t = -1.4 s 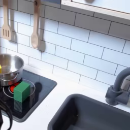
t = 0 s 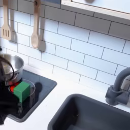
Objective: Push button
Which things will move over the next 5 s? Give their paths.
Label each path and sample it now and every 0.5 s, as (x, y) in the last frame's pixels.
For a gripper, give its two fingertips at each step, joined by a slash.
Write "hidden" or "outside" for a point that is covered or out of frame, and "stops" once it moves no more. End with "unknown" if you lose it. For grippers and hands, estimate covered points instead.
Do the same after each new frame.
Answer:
black robot gripper: (2, 124)/(0, 123) (4, 89)/(2, 89) (5, 55)/(3, 55) (2, 34)/(0, 34) outside outside outside outside outside outside outside

